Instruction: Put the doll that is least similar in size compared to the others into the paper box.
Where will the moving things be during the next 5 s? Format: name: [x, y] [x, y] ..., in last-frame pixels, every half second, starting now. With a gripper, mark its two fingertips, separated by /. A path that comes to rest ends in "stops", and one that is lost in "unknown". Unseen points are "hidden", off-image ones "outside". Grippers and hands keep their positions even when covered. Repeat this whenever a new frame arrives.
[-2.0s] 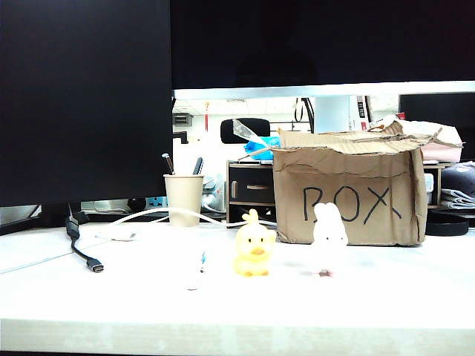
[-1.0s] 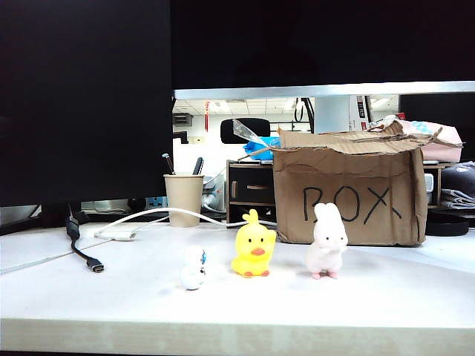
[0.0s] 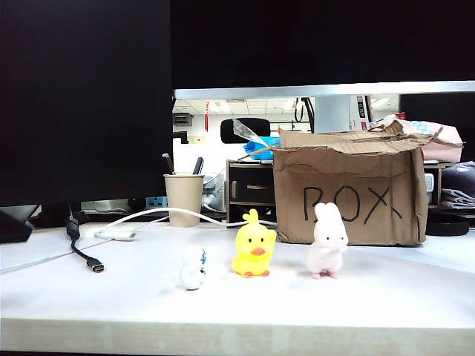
small white and blue snowman doll: [193, 268] [193, 268] [196, 268] [193, 268] [193, 268] [194, 269] [191, 270] [184, 271] [182, 266] [183, 260] [177, 262]
robot's right gripper: outside outside [198, 118]/[200, 120] [125, 226]/[182, 232] [142, 239]/[203, 238] [143, 257]/[204, 249] [150, 284]/[204, 273] [159, 284]/[198, 276] [168, 277]/[183, 274] [146, 273]/[191, 265] [134, 256]/[180, 250]

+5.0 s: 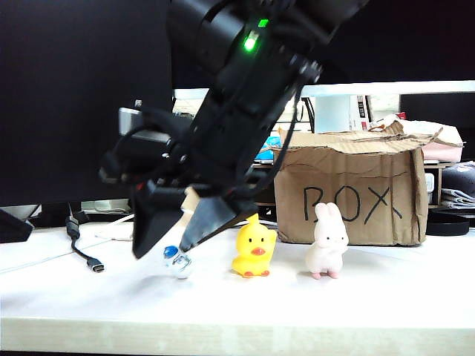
small white and blue snowman doll: [177, 262] [160, 268] [160, 272] [159, 274] [160, 273] [160, 273] [159, 274] [151, 244] [142, 213] [155, 179] [244, 131]
robot's left gripper: [36, 235]/[36, 235] [36, 235]/[36, 235] [36, 235]/[36, 235] [36, 234]/[36, 234] [36, 234]/[36, 234] [36, 234]/[36, 234] [36, 234]/[36, 234] [36, 235]/[36, 235] [36, 234]/[36, 234] [37, 226]/[37, 226] [36, 199]/[36, 199]
robot's right gripper: [134, 255]/[180, 250] [123, 273]/[172, 267] [115, 275]/[165, 272] [119, 286]/[179, 280] [99, 293]/[180, 284] [113, 297]/[185, 287] [141, 298]/[177, 292] [148, 297]/[170, 293] [146, 292]/[166, 290] [122, 170]/[140, 172] [240, 127]/[252, 127]

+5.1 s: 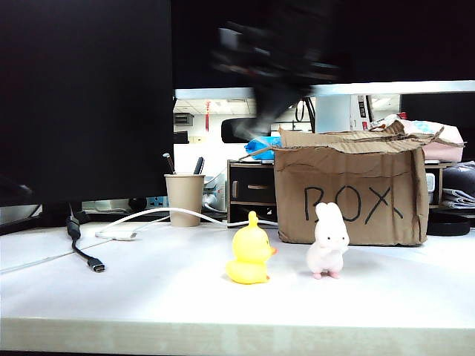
small white and blue snowman doll: [254, 125] [320, 131] [327, 133] hidden hidden hidden hidden hidden hidden hidden hidden
robot's left gripper: [32, 199]/[32, 199] [14, 154]/[14, 154] [19, 126]/[19, 126] [35, 121]/[35, 121] outside outside outside stops
robot's right gripper: [253, 128]/[265, 128] [315, 131]/[325, 130] [319, 133]/[333, 131] [314, 138]/[345, 134] [333, 104]/[334, 104] outside outside outside outside outside outside

